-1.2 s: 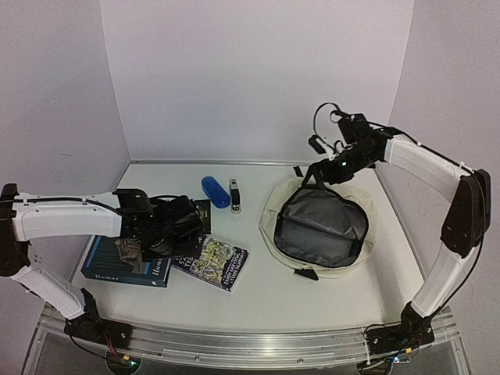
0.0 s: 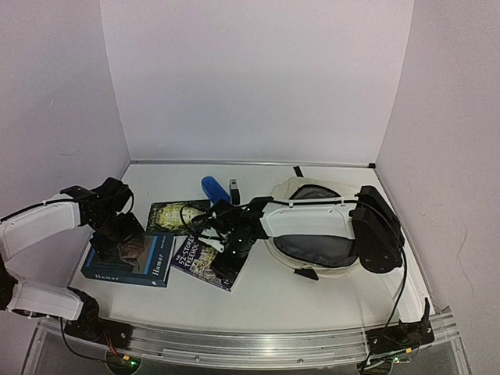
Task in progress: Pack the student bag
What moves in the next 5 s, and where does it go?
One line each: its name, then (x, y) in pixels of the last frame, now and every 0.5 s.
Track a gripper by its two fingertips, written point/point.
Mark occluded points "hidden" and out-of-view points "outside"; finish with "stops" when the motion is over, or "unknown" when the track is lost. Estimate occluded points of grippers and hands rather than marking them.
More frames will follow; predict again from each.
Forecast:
thick teal Humor book: (129, 258) (129, 258) (129, 258) (129, 258) (139, 258) (148, 259) (147, 259) (146, 257) (150, 249) (164, 239) (195, 223)
purple Treehouse paperback: (210, 262) (210, 262) (210, 262) (210, 262) (228, 252) (237, 248) stops
robot's left gripper: (112, 254)/(137, 235) (95, 250)/(117, 229) (87, 250)/(107, 229) (85, 251)/(105, 231) (101, 252)/(118, 232) (106, 251)/(121, 229) (103, 254)/(119, 230) (102, 253)/(118, 230) (101, 253)/(118, 230) (95, 233)/(113, 209) (122, 223)/(138, 201)
robot's right gripper: (221, 275)/(233, 254) (242, 259)/(256, 240) (213, 272)/(227, 245) (213, 284)/(223, 255) (240, 268)/(253, 243) (186, 249)/(207, 238) (180, 263)/(198, 264) (178, 263)/(191, 268) (183, 261)/(184, 261) (191, 228)/(191, 229) (239, 222)/(239, 222)

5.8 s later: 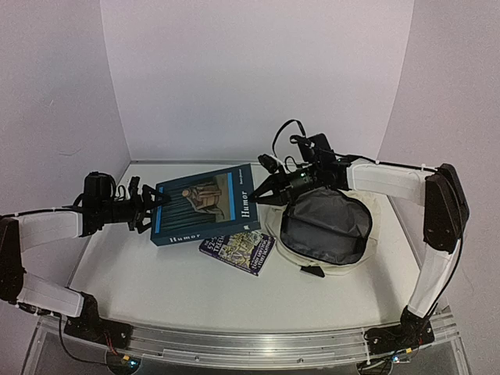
thick teal Humor book: (205, 205) (204, 202) (205, 194) (202, 193) (197, 195) (195, 197) (193, 199) (191, 202) (200, 205) (223, 210) (260, 216)
purple Treehouse paperback: (237, 248) (237, 248) (237, 248) (237, 248) (237, 248) (233, 247) (229, 246) (225, 245) stops
dark green and yellow book: hidden hidden (182, 217) (182, 217) (182, 217) (178, 216) (175, 214) stops
robot's left gripper: (161, 217)/(169, 199) (168, 211)/(169, 196) (172, 199)/(170, 192) (170, 196)/(169, 191) (166, 198)/(167, 193) (158, 199)/(159, 194) (156, 200)/(157, 195) (161, 205)/(163, 200) (162, 204)/(163, 199) (204, 227)/(206, 224) (239, 225)/(241, 221)
robot's right gripper: (251, 200)/(251, 200) (252, 199)/(253, 199) (257, 190)/(258, 192) (293, 197)/(304, 200) (315, 250)/(324, 243) (277, 256)/(285, 249) (297, 215)/(310, 204) (314, 234)/(326, 220) (323, 226)/(323, 225) (320, 199)/(321, 198) (321, 197)/(321, 197)

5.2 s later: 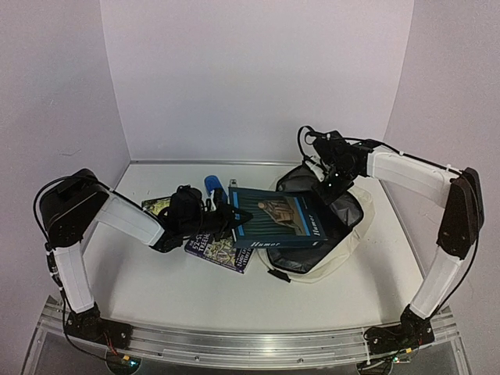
thick teal Humor book: (277, 219) (293, 215) (302, 216) (309, 218) (314, 221) (318, 222) (322, 222) (316, 227) stops
robot's left gripper: (249, 219)/(251, 215) (274, 216)/(276, 212) (280, 223)/(283, 217) (297, 221)/(300, 214) (298, 232)/(308, 216) (294, 235)/(304, 224) (302, 227)/(311, 217) (275, 234)/(296, 216) (280, 237)/(293, 228) (298, 231)/(318, 219) (278, 215)/(308, 204)
robot's right gripper: (323, 196)/(323, 196) (318, 199)/(318, 199) (322, 197)/(322, 197) (318, 199)/(319, 199) (327, 196)/(327, 196) (326, 199)/(327, 199) (329, 198)/(330, 198) (327, 208)/(327, 208) (323, 209)/(323, 209) (325, 206)/(325, 206) (325, 211)/(329, 210)

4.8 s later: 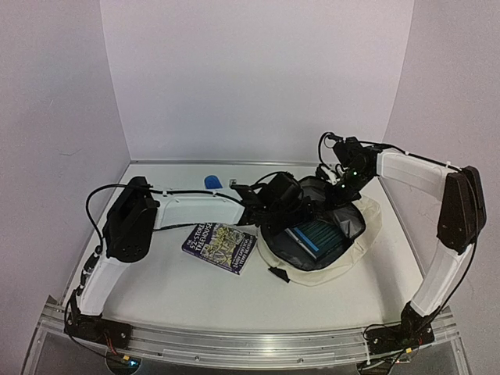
purple Treehouse paperback: (220, 245) (220, 245) (220, 245) (220, 245) (220, 245) (222, 245) (227, 244) (231, 244) (231, 242) (227, 226) (220, 217)
robot's left gripper: (286, 226)/(314, 215) (237, 213)/(266, 199) (187, 217)/(214, 201) (179, 227)/(205, 215) (184, 235)/(210, 226) (190, 237)/(214, 228) (198, 236)/(210, 232) (204, 233)/(213, 230) (204, 237)/(206, 237) (198, 218)/(199, 217) (186, 212)/(186, 212)
robot's right gripper: (327, 208)/(327, 208) (323, 212)/(340, 207) (313, 190)/(334, 187) (270, 220)/(288, 212) (241, 263)/(259, 253) (237, 267)/(255, 259) (244, 268)/(259, 261) (247, 269)/(263, 262) (249, 270)/(265, 262) (239, 257)/(261, 245) (233, 240)/(251, 215)

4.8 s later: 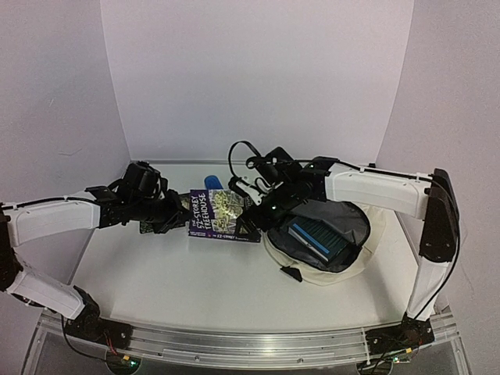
purple Treehouse paperback: (225, 216) (213, 219) (211, 220) (212, 217) (213, 214) (213, 211) (218, 212) (219, 214) (216, 214) (217, 215) (224, 215)
robot's left gripper: (191, 216)/(192, 216) (180, 213)/(180, 212) (181, 212)/(182, 212) (186, 212)/(186, 211) (183, 213)/(185, 208) (175, 219)/(188, 189) (184, 225)/(196, 195) (193, 220)/(197, 203) (196, 213)/(197, 206) (189, 211)/(191, 205) (198, 212)/(200, 207)
robot's right gripper: (237, 235)/(257, 216) (238, 231)/(257, 205) (226, 239)/(242, 210) (217, 242)/(228, 217) (222, 239)/(224, 235) (236, 220)/(238, 215) (241, 220)/(243, 214) (238, 221)/(239, 216) (236, 227)/(240, 209) (267, 212)/(283, 181) (313, 216)/(328, 200)

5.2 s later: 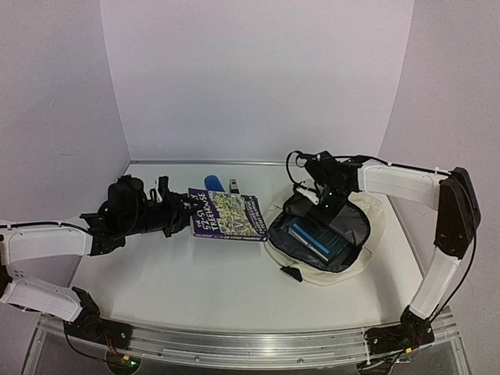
thick teal Humor book: (323, 234) (321, 234) (295, 238) (295, 241) (293, 244) (293, 245) (293, 245) (301, 243) (304, 242) (307, 242) (310, 242)
purple Treehouse paperback: (227, 215) (228, 217) (242, 221) (265, 230) (287, 224) (296, 234) (298, 237) (303, 236) (305, 235) (307, 235) (310, 235)
cream backpack with grey lining: (324, 233) (323, 234) (295, 235) (295, 236) (294, 238) (294, 239) (294, 239) (300, 240) (304, 241) (309, 241) (313, 240)
robot's left gripper: (201, 209)/(203, 204) (201, 211)/(203, 206) (215, 215)/(216, 211) (244, 228)/(246, 224) (265, 222)/(267, 217) (272, 246)/(283, 236) (266, 257)/(282, 243) (269, 261)/(283, 251) (280, 246)/(293, 238) (256, 236)/(279, 224) (163, 216)/(184, 194)
robot's right gripper: (314, 226)/(328, 208) (322, 220)/(322, 220) (299, 206)/(300, 206) (298, 208)/(298, 208) (300, 209)/(301, 209) (302, 208)/(302, 208) (302, 209)/(302, 208) (305, 212)/(305, 212) (312, 213)/(312, 213) (311, 225)/(311, 225) (319, 226)/(328, 221)

